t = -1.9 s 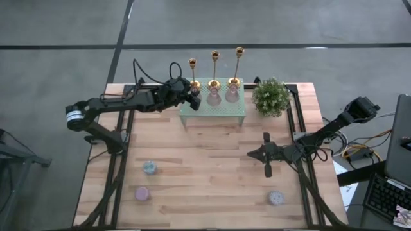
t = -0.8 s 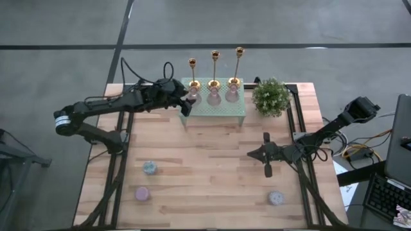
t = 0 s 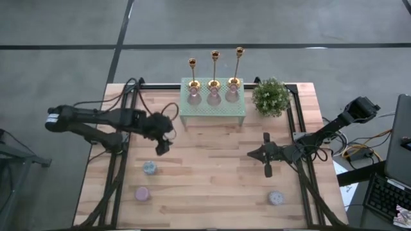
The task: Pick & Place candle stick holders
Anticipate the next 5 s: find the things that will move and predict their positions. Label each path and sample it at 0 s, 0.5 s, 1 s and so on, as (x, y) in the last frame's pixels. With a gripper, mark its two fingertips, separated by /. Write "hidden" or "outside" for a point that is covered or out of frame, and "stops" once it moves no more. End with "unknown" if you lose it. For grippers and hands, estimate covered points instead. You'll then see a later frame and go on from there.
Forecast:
blue patterned candle tin: (150, 167) (150, 167) hidden hidden hidden hidden (131, 172) (131, 172) hidden hidden hidden
robot's left gripper: (171, 132)/(173, 142) (159, 151)/(162, 161) (150, 158)/(154, 168) (151, 166)/(155, 175) (154, 168)/(157, 178) (150, 165)/(154, 175) (144, 167)/(148, 177) (146, 174)/(151, 186) (142, 185)/(147, 197) (139, 191)/(145, 202) (140, 192)/(147, 203)

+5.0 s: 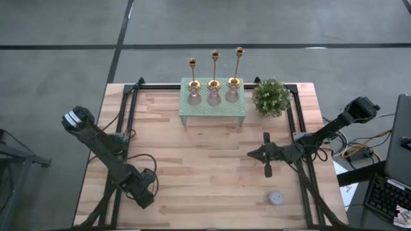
pink candle tin: hidden hidden hidden hidden hidden (202, 125) (208, 120) (212, 111) (213, 110) hidden hidden
robot's left gripper: (140, 192)/(147, 203) (141, 192)/(147, 204) (142, 192)/(147, 203) (157, 180)/(161, 191) (179, 160)/(182, 171) (195, 128)/(202, 135) (208, 116)/(217, 123) (210, 109)/(220, 114) (210, 105)/(220, 111) stops

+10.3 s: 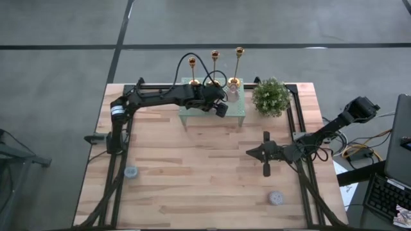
robot's left gripper: (208, 101)/(221, 107) (207, 99)/(220, 105) (200, 103)/(212, 110) (198, 111)/(201, 112) (203, 117)/(204, 117) (192, 130)/(193, 131) (178, 129)/(178, 130) (172, 134)/(172, 135) (164, 133)/(164, 135) stops

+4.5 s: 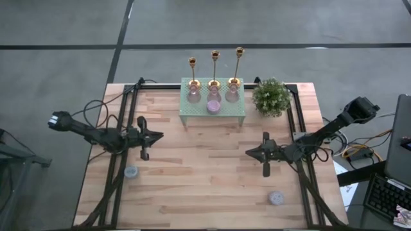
robot's right gripper: (245, 153)/(245, 153) (245, 153)/(245, 153) (243, 161)/(243, 161) (251, 172)/(251, 172) (258, 186)/(258, 181) (270, 204)/(272, 191) (273, 211)/(279, 196) (276, 206)/(282, 191) (274, 206)/(280, 192) stops

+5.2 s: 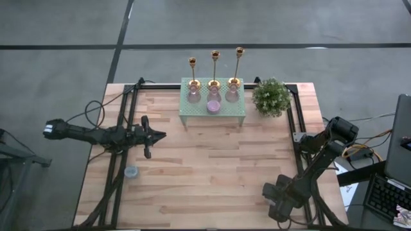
lavender-grey patterned candle tin: (274, 198) (274, 198) hidden hidden (243, 140) (238, 117) (233, 107) stops
robot's right gripper: (272, 207)/(276, 194) (273, 205)/(277, 193) (266, 197)/(269, 184) (254, 177)/(257, 164) (241, 150)/(244, 138) (236, 126)/(242, 117) (230, 116)/(237, 107) (229, 112)/(236, 103) stops

